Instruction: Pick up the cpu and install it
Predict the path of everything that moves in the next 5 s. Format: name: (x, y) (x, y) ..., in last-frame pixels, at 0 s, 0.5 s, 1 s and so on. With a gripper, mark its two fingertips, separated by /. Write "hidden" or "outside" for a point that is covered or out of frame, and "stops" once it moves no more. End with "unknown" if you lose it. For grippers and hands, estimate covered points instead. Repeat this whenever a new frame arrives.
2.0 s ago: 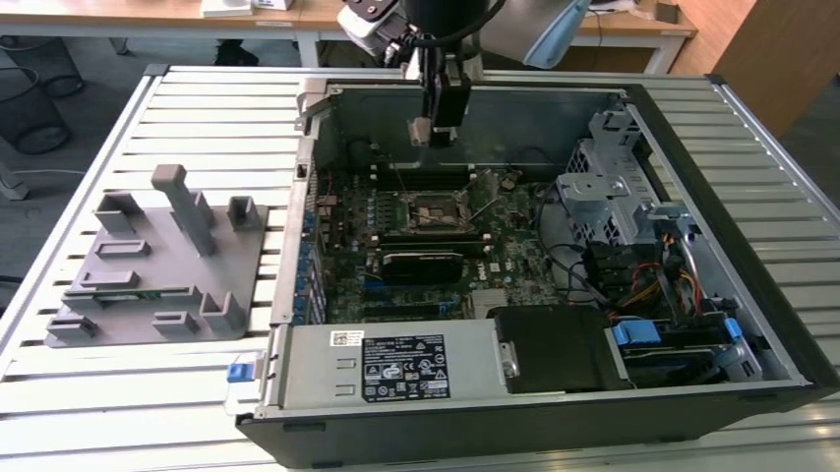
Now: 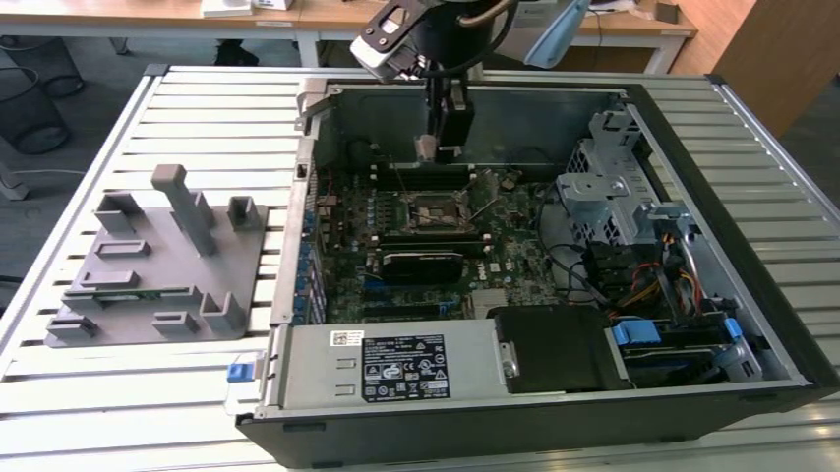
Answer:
square silver CPU: (437, 148) (438, 153) (440, 158) (441, 162) (442, 167) (442, 168) (441, 167) (440, 169) (440, 172) stops
gripper: (441, 177)/(435, 153) (444, 181)/(438, 156) (446, 185)/(440, 160) (446, 189)/(440, 165) (445, 194)/(440, 170) (445, 195)/(439, 170) (444, 193)/(438, 169) (443, 197)/(438, 173) (443, 200)/(438, 176) (442, 204)/(437, 180) (442, 206)/(437, 183)

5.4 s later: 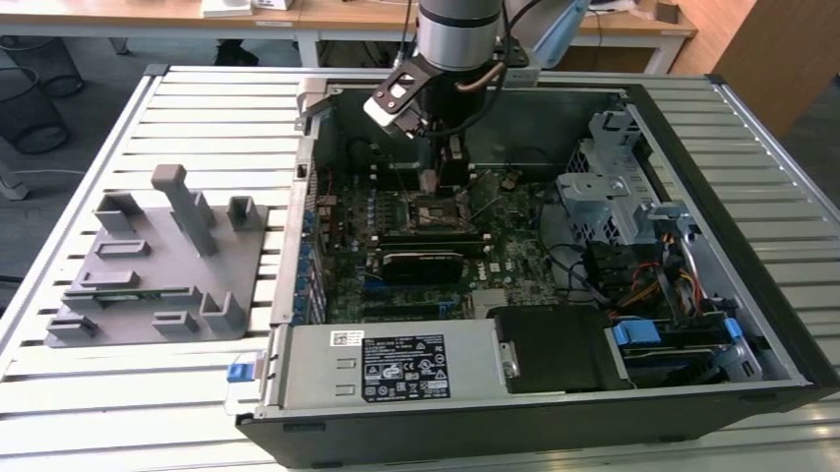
square silver CPU: (438, 181) (438, 184) (438, 185) (438, 187) (437, 190) (437, 193) (437, 196) (437, 199) stops
gripper: (442, 208)/(437, 185) (441, 211)/(437, 188) (441, 212)/(436, 189) (441, 214)/(436, 191) (441, 218)/(436, 195) (440, 221)/(436, 198) (440, 223)/(436, 200) stops

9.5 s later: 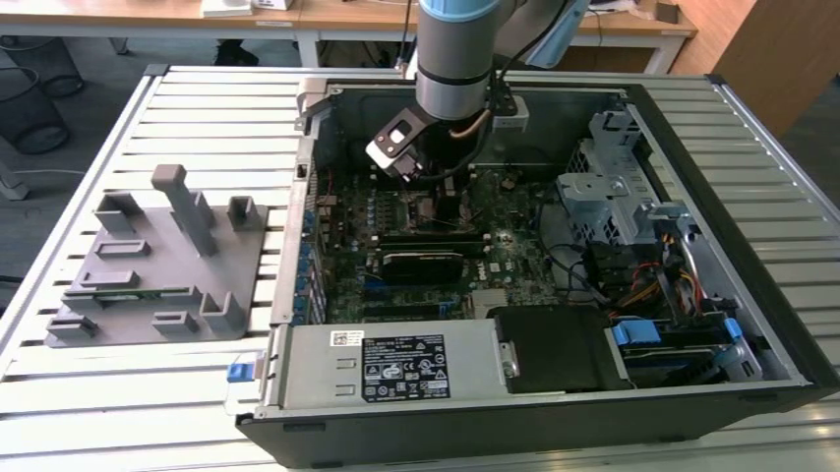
gripper: (439, 237)/(435, 210) (439, 236)/(435, 209) (438, 235)/(434, 208) (438, 231)/(434, 205) (438, 223)/(435, 208) (437, 215)/(437, 210) (437, 209)/(437, 209) stops

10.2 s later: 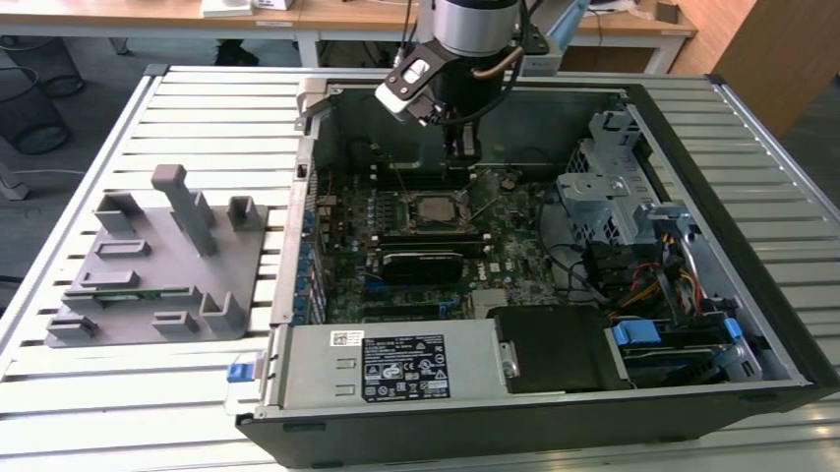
gripper: (452, 192)/(452, 191) (460, 191)/(460, 191) (461, 190)/(461, 190) (461, 187)/(461, 187) (465, 187)/(465, 187) (476, 187)/(476, 186) (483, 187)/(483, 187) (489, 188)/(489, 188) (492, 190)/(492, 190) (497, 191)/(497, 190) (502, 189)/(501, 188)

